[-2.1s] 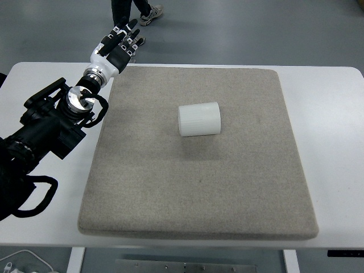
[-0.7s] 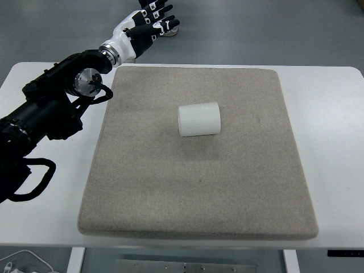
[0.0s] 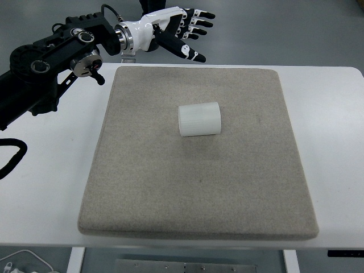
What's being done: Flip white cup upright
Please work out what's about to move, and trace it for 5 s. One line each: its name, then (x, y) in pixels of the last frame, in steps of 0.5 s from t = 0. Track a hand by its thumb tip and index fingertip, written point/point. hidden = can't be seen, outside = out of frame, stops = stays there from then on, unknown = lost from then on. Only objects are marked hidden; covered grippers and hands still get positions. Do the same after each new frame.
white cup: (200, 119) (200, 119) (200, 119) (200, 119) (199, 119) (199, 119) (198, 120) (202, 107) (210, 81) (193, 58) (171, 36)
black and white robot hand: (205, 60)/(214, 16) (203, 101)/(221, 62) (203, 113)/(222, 75) (204, 125)/(223, 88) (205, 131)/(222, 96) (204, 135)/(221, 100) (204, 136)/(220, 107) (210, 121)/(224, 92) (221, 91)/(230, 60) (202, 64)/(205, 39) (177, 38)/(174, 19)

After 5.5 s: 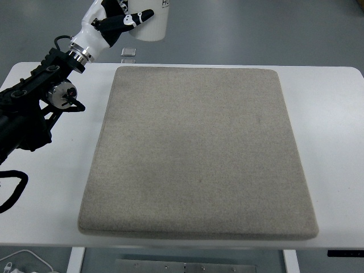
white cup: (149, 15) (142, 45) (140, 71) (153, 81) (157, 91) (159, 92) (160, 93) stops
black and white robot hand: (153, 13)/(143, 0) (146, 48)/(140, 21) (146, 77)/(141, 41) (158, 86)/(153, 52) (163, 96)/(157, 64) (165, 97)/(158, 65) (166, 95)/(157, 60) (167, 85)/(156, 47) (168, 43)/(154, 8) (157, 26)/(142, 0) (144, 17)/(127, 0)

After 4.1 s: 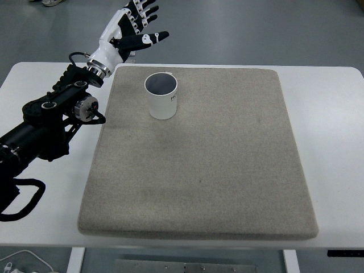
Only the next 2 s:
black and white robot hand: (168, 34)/(154, 0) (155, 24)/(139, 0) (141, 15)/(124, 0) (127, 5)/(110, 0) (124, 17)/(110, 15)

